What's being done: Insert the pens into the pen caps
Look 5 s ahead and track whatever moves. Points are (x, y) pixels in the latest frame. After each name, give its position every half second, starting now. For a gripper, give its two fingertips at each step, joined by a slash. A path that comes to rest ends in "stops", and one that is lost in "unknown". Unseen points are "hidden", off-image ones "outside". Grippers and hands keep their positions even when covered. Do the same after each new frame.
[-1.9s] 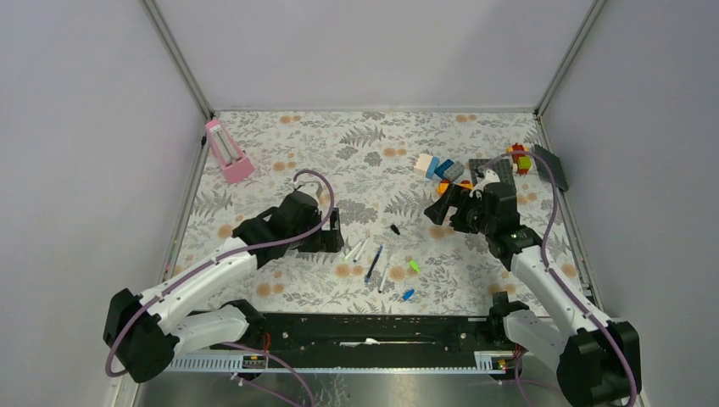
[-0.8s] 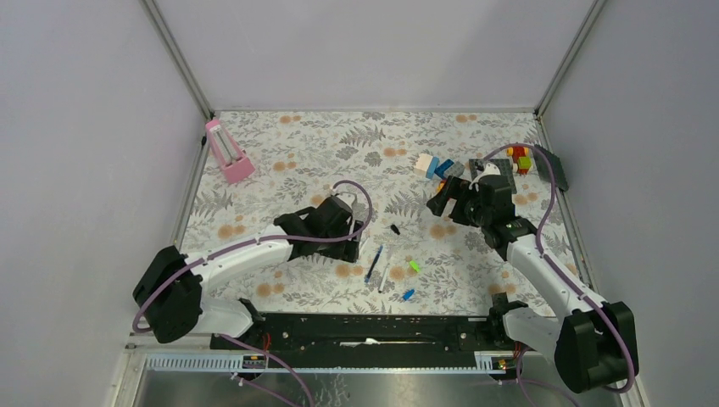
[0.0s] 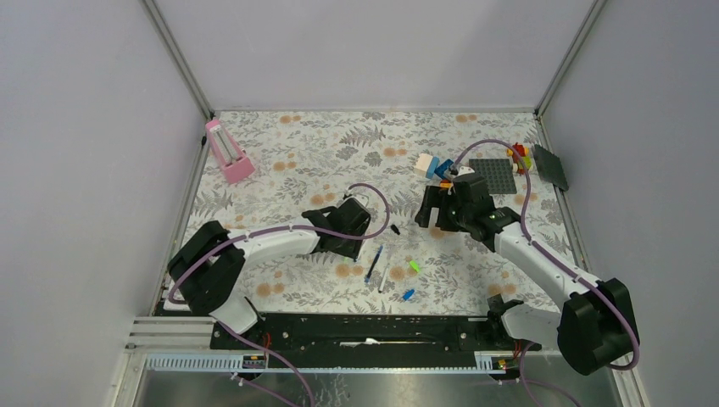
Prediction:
white pen with green tip: hidden hidden hidden hidden hidden (371, 191) (365, 189) (360, 187) (355, 186) (353, 190) (352, 199)
robot's left gripper: (339, 245)/(354, 250) (341, 247)/(353, 251) (345, 248)/(354, 251) (353, 246)/(354, 246) (359, 232)/(360, 232) (369, 191)/(370, 191) (362, 191)/(363, 191) (357, 189)/(357, 189) (356, 189)/(357, 189) (356, 192)/(357, 192) (346, 188)/(353, 190)
robot's right gripper: (416, 219)/(444, 222) (415, 220)/(444, 223) (415, 221)/(444, 223) (415, 222)/(444, 224) (406, 220)/(433, 221) (375, 213)/(394, 208) (353, 225)/(359, 216) (352, 221)/(358, 214) (352, 207)/(355, 202) (353, 205)/(353, 205) (351, 218)/(351, 218)

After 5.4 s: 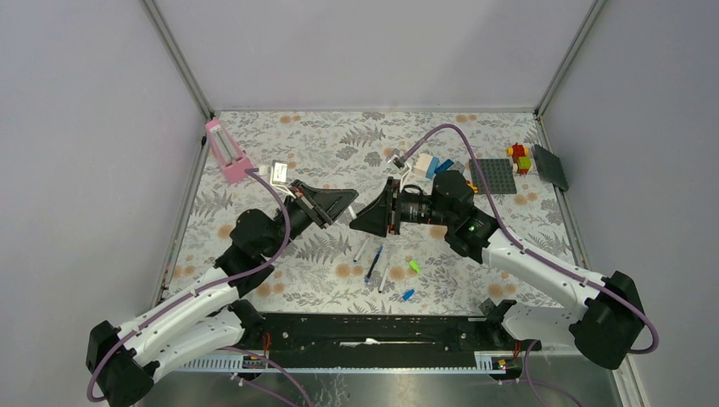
green pen cap: (413, 266) (413, 266) (413, 266) (413, 266) (413, 266) (413, 266) (413, 266) (413, 266) (415, 268) (410, 268) (367, 254)
robot's left gripper: (355, 190)/(356, 190) (354, 189)/(355, 189) (355, 189)/(355, 189) (355, 191)/(356, 191) (338, 190)/(356, 189) (366, 218)/(388, 217) (393, 254)/(413, 250) (407, 263)/(423, 258) (412, 264)/(420, 262) (416, 264)/(418, 264) (368, 232)/(369, 231)
robot's right gripper: (349, 224)/(352, 219) (348, 218)/(350, 211) (347, 215)/(348, 210) (348, 213)/(348, 213) (374, 223)/(374, 223) (434, 210)/(434, 210) (462, 209)/(462, 209) (468, 207)/(468, 207) (468, 207)/(468, 207) (467, 207)/(467, 207) (453, 207)/(453, 207)

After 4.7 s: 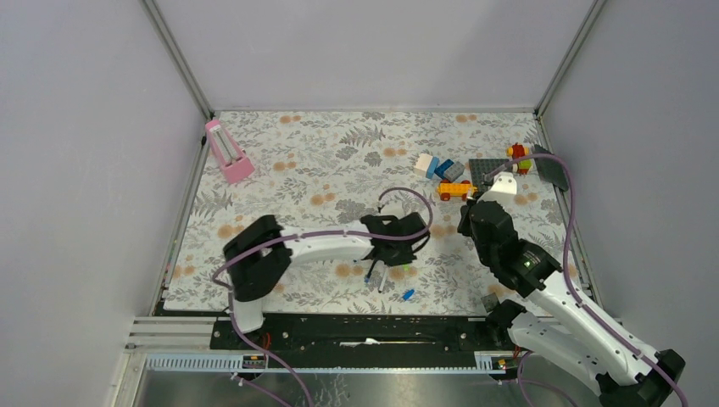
green pen cap: (403, 266) (335, 244) (331, 245) (331, 244) (331, 243) (332, 243) (333, 244) (333, 244) (332, 245) (328, 242) (321, 213)
robot's left gripper: (405, 259)/(406, 258) (332, 239)/(334, 239) (325, 239)/(335, 237) (314, 237)/(339, 235) (325, 238)/(335, 239) (329, 239)/(334, 239) (324, 240)/(337, 238) (326, 240)/(337, 239) (331, 241)/(335, 241) (326, 236)/(329, 236) (315, 194)/(316, 193)
robot's right gripper: (465, 207)/(465, 207) (433, 214)/(433, 214) (415, 223)/(415, 223) (412, 223)/(412, 223) (411, 224)/(411, 224) (411, 225)/(411, 225) (411, 225)/(411, 225) (411, 225)/(411, 225) (411, 225)/(411, 225) (408, 226)/(408, 226) (375, 213)/(375, 213)

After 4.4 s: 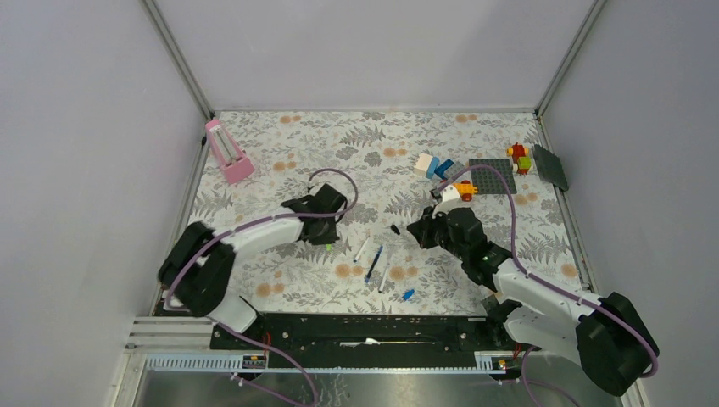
white pen with green tip: hidden hidden (348, 197) (343, 199) (337, 202) (331, 205) stops
green pen cap: (329, 246) (322, 217) (315, 187) (316, 180) (319, 183) stops
robot's left gripper: (328, 240)/(330, 239) (316, 198)/(318, 198) (307, 177)/(308, 176) (317, 173)/(319, 173) stops
robot's right gripper: (410, 226)/(410, 226) (381, 215)/(381, 215) (351, 205)/(351, 205) (338, 210)/(338, 210) (330, 218)/(330, 218) (330, 213)/(330, 213) stops

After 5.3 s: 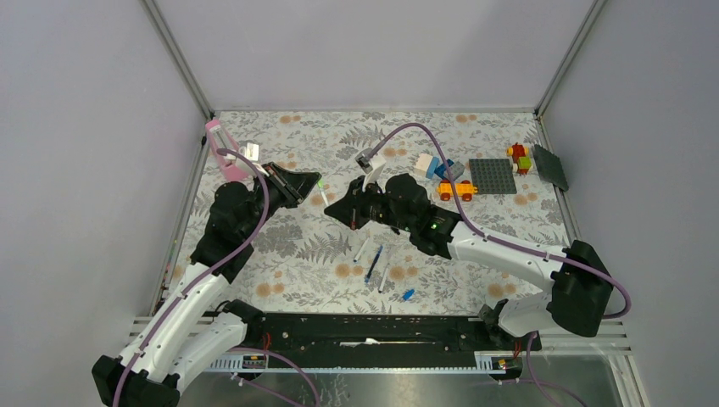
white pen with green tip: (326, 201) (325, 200) (325, 199) (325, 198) (323, 197) (324, 196) (330, 195) (334, 193) (337, 190) (339, 192) (347, 188)
green pen cap: (320, 183) (319, 183) (319, 183) (318, 183) (316, 183) (316, 182) (321, 181) (325, 180) (328, 177) (330, 178) (338, 173)
robot's left gripper: (317, 174)/(318, 173) (315, 175)/(317, 175) (316, 174)/(317, 174) (315, 174)/(317, 173) (311, 171)/(313, 171) (314, 175)/(316, 174) (319, 173)/(320, 173) (321, 173)/(321, 173) (325, 169)/(326, 168) (329, 178)/(331, 177) (322, 195)/(333, 192)
robot's right gripper: (326, 209)/(326, 209) (326, 208)/(326, 208) (325, 206)/(325, 206) (326, 203)/(326, 203) (324, 197)/(324, 197) (327, 199)/(327, 199) (331, 198)/(331, 198) (334, 198)/(334, 198) (339, 191)/(339, 191) (342, 200)/(342, 200) (349, 195)/(349, 195)

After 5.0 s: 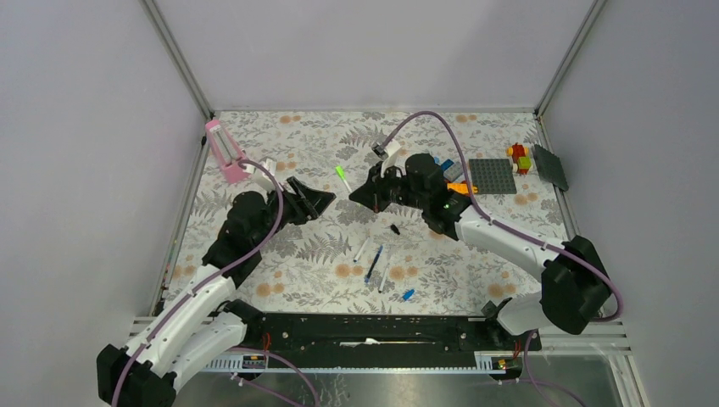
white pen with green tip: (348, 187) (334, 199) (325, 207) hidden hidden hidden (334, 214) stops
green pen cap: (339, 172) (326, 186) (320, 197) hidden hidden hidden hidden (333, 200) (333, 200) hidden hidden
robot's left gripper: (320, 197)/(333, 194) (274, 207)/(304, 202) (262, 217)/(295, 210) stops
robot's right gripper: (351, 195)/(351, 195) (336, 211)/(336, 211) (329, 217)/(329, 217) (334, 219)/(335, 219) (333, 218)/(339, 218) (333, 216)/(346, 215) (348, 221)/(364, 222) (358, 239)/(370, 240) (359, 245)/(367, 246) (360, 242)/(360, 242) (358, 234)/(358, 234)

